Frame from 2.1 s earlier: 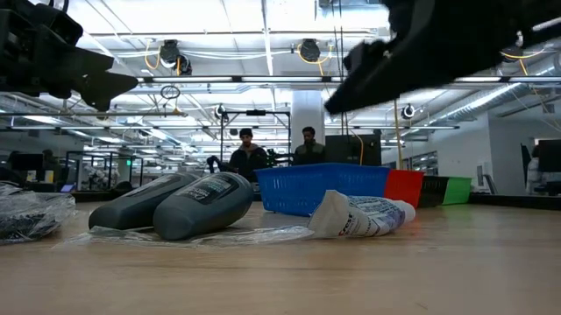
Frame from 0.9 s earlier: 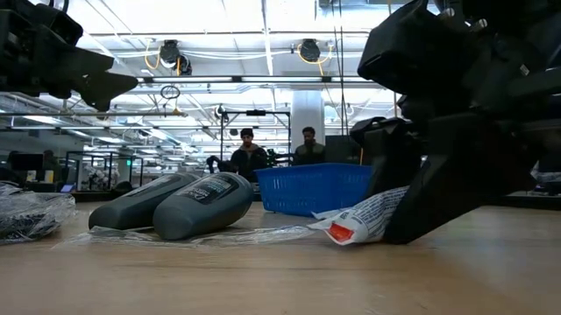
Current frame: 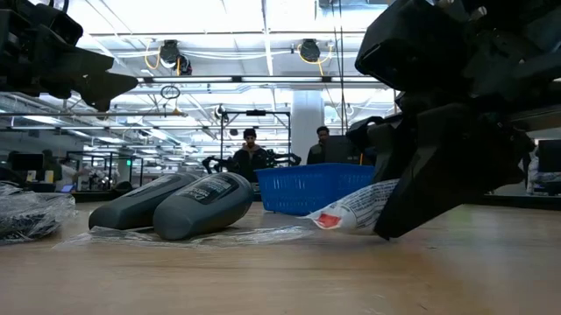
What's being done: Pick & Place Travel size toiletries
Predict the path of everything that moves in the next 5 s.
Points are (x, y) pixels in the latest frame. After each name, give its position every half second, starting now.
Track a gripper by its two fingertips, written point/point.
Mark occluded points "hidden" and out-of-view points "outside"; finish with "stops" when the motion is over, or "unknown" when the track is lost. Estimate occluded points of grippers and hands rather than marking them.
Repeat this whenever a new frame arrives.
white toothpaste tube: (368, 207) (361, 140) (381, 108) (402, 76) (400, 85) (390, 101) (379, 114) (382, 134) (386, 146) (391, 152) (396, 159)
robot's right gripper: (377, 194)/(368, 194) (368, 133)/(360, 136) (376, 54)/(369, 61) (398, 69)/(391, 75) (397, 85)/(393, 89) (381, 100)/(380, 103) (372, 113)/(373, 116) (375, 130)/(376, 131) (388, 150)/(390, 151) (399, 160)/(402, 160) (399, 160)/(402, 160)

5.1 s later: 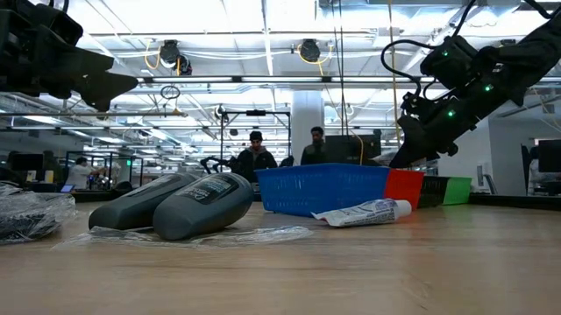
white toothpaste tube: (365, 213) (365, 213) (365, 213) (365, 213) (365, 213) (365, 213) (365, 213) (363, 213) (362, 213) (362, 213) (386, 215)
robot's right gripper: (399, 160)/(402, 160) (400, 162)/(405, 163) (394, 158)/(400, 160) (374, 129)/(376, 134) (375, 76)/(370, 87) (402, 71)/(389, 86) (375, 50)/(359, 69) (389, 118)/(368, 129) (394, 179)/(374, 179) (383, 184)/(366, 183) (458, 180)/(422, 194)

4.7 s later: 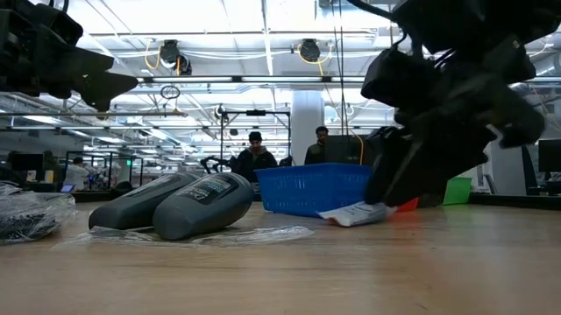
white toothpaste tube: (362, 213) (402, 217) (402, 217) (402, 217) (402, 217) (403, 217) (407, 218) (410, 219) (423, 219) (424, 173) (415, 89)
robot's right gripper: (397, 186)/(379, 189) (456, 148)/(417, 167) (411, 139)/(385, 150) (420, 210)/(387, 210) (424, 225)/(395, 222) (448, 238)/(416, 235) (458, 249)/(434, 245) (457, 249)/(438, 246) (455, 249)/(437, 245) (419, 158)/(402, 163) (399, 63)/(381, 79)

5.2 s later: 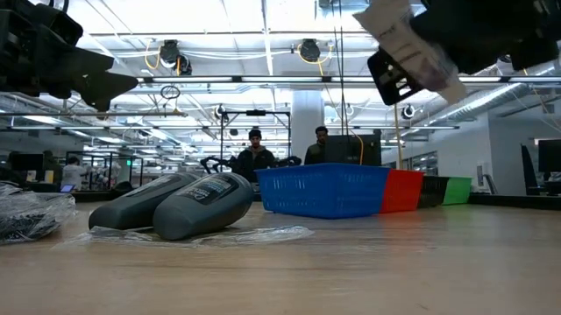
white toothpaste tube: (412, 45) (377, 88) (365, 110) (368, 118) (371, 127) (397, 140) (417, 152) (422, 162) (421, 171) hidden hidden
robot's right gripper: (402, 24)/(381, 44) (370, 69)/(360, 83) (335, 101)/(334, 109) (326, 120)/(328, 126) (349, 122)/(354, 125) (402, 137)/(408, 139) (404, 141)/(411, 143) (411, 153)/(418, 154) (409, 164)/(416, 164) stops

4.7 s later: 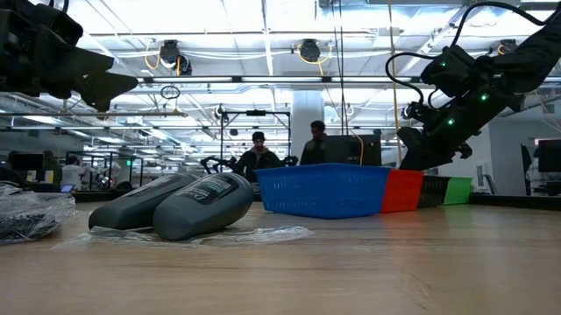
gray body wash bottle: (147, 203) (147, 203) (147, 203) (147, 203) (147, 203) (147, 203) (147, 203) (148, 203) (153, 201) (158, 199) (163, 197)
robot's left gripper: (139, 82)/(116, 65) (139, 82)/(116, 65) (139, 82)/(116, 65) (139, 82)/(116, 65) (140, 63)/(117, 36) (142, 104)/(129, 72) (150, 123)/(138, 94) (161, 153)/(151, 136) (159, 203)/(180, 203) (145, 194)/(164, 206) (174, 189)/(167, 208)
robot's right gripper: (408, 165)/(416, 165) (385, 146)/(394, 150) (370, 75)/(364, 89) (413, 21)/(394, 40) (462, 17)/(445, 31) (452, 39)/(438, 50) (443, 47)/(432, 57) (429, 58)/(421, 67) (428, 56)/(420, 65) (428, 57)/(420, 66) (429, 61)/(421, 70)

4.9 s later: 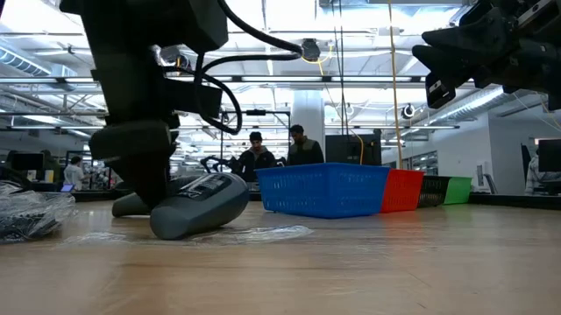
gray body wash bottle: (161, 198) (169, 196) (169, 196) (165, 197) (163, 197) (179, 165) (225, 111) (280, 70) (311, 42) (312, 41) (306, 53)
robot's left gripper: (167, 190)/(162, 209) (200, 200)/(194, 211) (190, 202)/(173, 216) (188, 205)/(176, 213) (191, 204)/(181, 213) (197, 186)/(190, 191) (243, 108)/(239, 104) (293, 76)/(295, 71) (319, 44)/(321, 35) (320, 43)/(320, 32) (315, 54)/(316, 45)
robot's right gripper: (429, 60)/(421, 69) (429, 66)/(421, 75) (429, 67)/(421, 76) (429, 67)/(421, 76) (429, 67)/(421, 76) (429, 67)/(421, 76) (429, 68)/(421, 77) (429, 68)/(421, 77) (429, 68)/(421, 77) (383, 53)/(380, 60) (335, 20)/(331, 38)

